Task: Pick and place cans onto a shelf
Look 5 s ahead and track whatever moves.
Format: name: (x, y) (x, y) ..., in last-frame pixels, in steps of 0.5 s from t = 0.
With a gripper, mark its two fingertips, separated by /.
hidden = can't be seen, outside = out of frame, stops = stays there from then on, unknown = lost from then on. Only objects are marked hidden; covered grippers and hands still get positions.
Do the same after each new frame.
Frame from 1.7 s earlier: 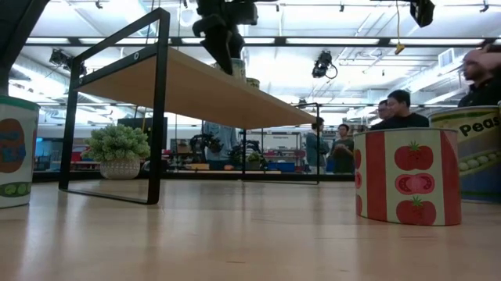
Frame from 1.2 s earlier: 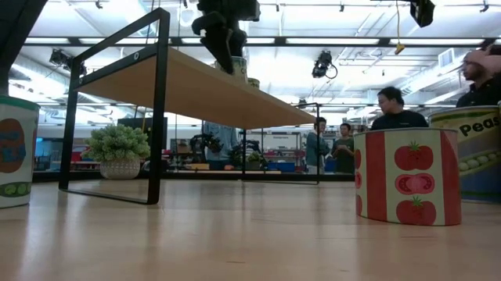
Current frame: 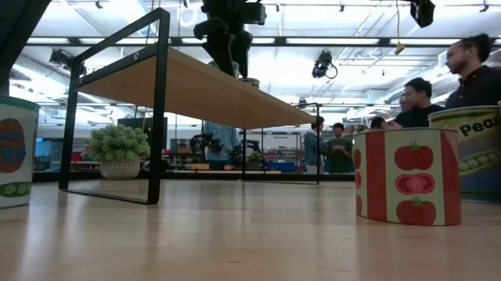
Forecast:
blue and yellow peas can: (470, 155) (470, 155) (470, 155) (470, 155) (470, 155) (470, 155) (470, 155) (470, 155) (470, 155) (459, 155) (425, 154)
robot's left gripper: (246, 78)/(233, 79) (246, 53)/(238, 51) (225, 49)/(216, 43) (215, 56)/(209, 47) (212, 69)/(208, 63) (209, 75)/(208, 73) (231, 46)/(226, 31) (239, 28)/(241, 4) (243, 16)/outside (230, 7)/outside (228, 2)/outside
robot's right gripper: outside outside outside outside outside outside outside (401, 5)/(400, 15) (499, 78)/(499, 84) outside (472, 149)/(466, 152)

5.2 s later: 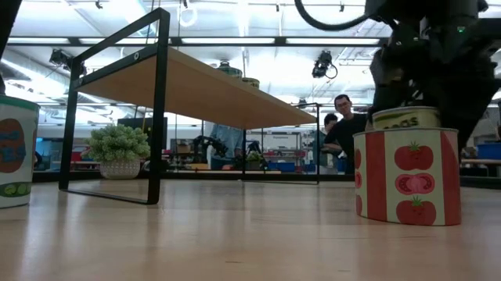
blue and yellow peas can: (408, 154) (361, 154) (341, 154) (339, 154) (339, 154) (339, 154) (339, 154) (339, 154) (339, 154) (339, 154) (333, 142)
robot's left gripper: outside outside outside outside (277, 19)/outside (289, 39)/(282, 4) (340, 52)/(344, 27) (349, 99)/(353, 82) (349, 124)/(353, 114) (345, 137)/(346, 132) (339, 133)/(352, 123)
robot's right gripper: (453, 154)/(446, 158) (403, 141)/(396, 144) (390, 117)/(383, 121) (428, 43)/(420, 50) (432, 5)/(425, 13) outside outside outside stops

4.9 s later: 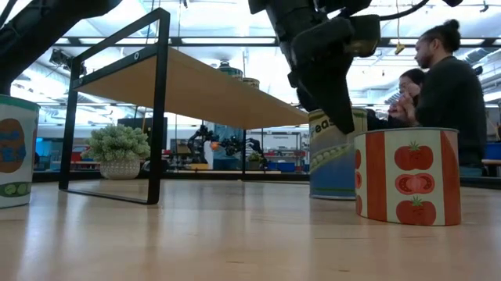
blue and yellow peas can: (339, 154) (308, 96) (277, 37) (227, 48) (198, 64) (195, 72) (203, 76) stops
robot's left gripper: (341, 138)/(350, 131) (316, 86)/(342, 65) (265, 40)/(290, 14) (223, 40)/(239, 31) (192, 62)/(209, 55) (190, 71)/(213, 63) (195, 82)/(222, 75) (196, 81)/(223, 73) (200, 79)/(227, 72) (202, 78)/(225, 74) (210, 77)/(231, 72)

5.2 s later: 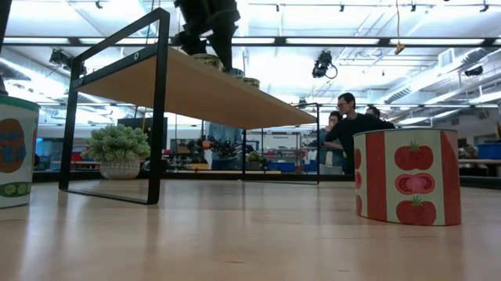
robot's left gripper: (210, 73)/(230, 69) (221, 39)/(236, 26) (205, 42)/(198, 45) (208, 45)/(201, 59) (209, 46)/(202, 59) outside (244, 2)/outside (239, 6)/outside (237, 14)/(230, 5) (230, 8)/outside (217, 4)/outside
robot's right gripper: outside outside outside outside outside outside outside (464, 16)/(461, 28) outside outside outside

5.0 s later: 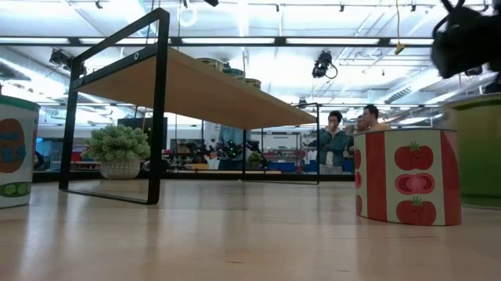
green can of oranges: (485, 151) (424, 152) (362, 153) (312, 153) (312, 153) (312, 153) (312, 153) (312, 153) (312, 153) (310, 153) (306, 152)
robot's left gripper: (217, 4)/outside outside outside (215, 5)/outside (245, 24)/(235, 3) (290, 39)/(288, 16) (314, 78)/(316, 60) (324, 90)/(327, 73) (327, 95)/(324, 82) (320, 116)/(311, 106) (313, 116)/(303, 102)
robot's right gripper: outside (443, 166)/(439, 172) (351, 156)/(350, 161) (364, 108)/(362, 116) (372, 51)/(371, 62) (407, 27)/(403, 39) (423, 7)/(418, 20) (422, 2)/(416, 17) (419, 2)/(414, 16) (411, 1)/(407, 15) outside/(405, 13)

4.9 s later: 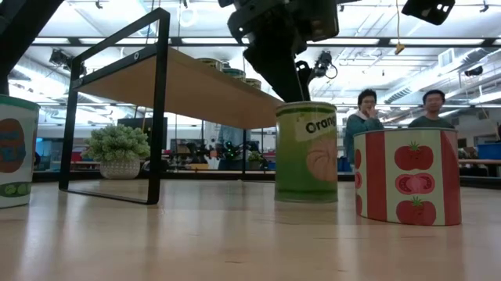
green can of oranges: (306, 152) (306, 152) (305, 152) (305, 152) (305, 152) (305, 152) (305, 152) (305, 152) (296, 152) (292, 152) (302, 109)
red-striped tomato can: (407, 176) (407, 176) (407, 176) (407, 176) (407, 176) (407, 176) (407, 176) (407, 176) (389, 176) (381, 176) (380, 176)
robot's left gripper: (311, 120)/(301, 107) (329, 81)/(321, 61) (333, 109)/(325, 96) (319, 89)/(307, 74) (292, 42)/(281, 21) (276, 42)/(268, 19) (288, 40)/(285, 19) (287, 45)/(284, 27) (287, 46)/(284, 28) (286, 47)/(284, 28) (280, 9)/outside
robot's right gripper: outside/(405, 13) outside/(403, 11) outside/(406, 7) (425, 6)/(418, 22) (444, 99)/(434, 114) (385, 136)/(369, 152) (361, 166)/(344, 168) (334, 155)/(316, 162) (296, 158)/(283, 163) (281, 155)/(272, 159) (295, 109)/(280, 126)

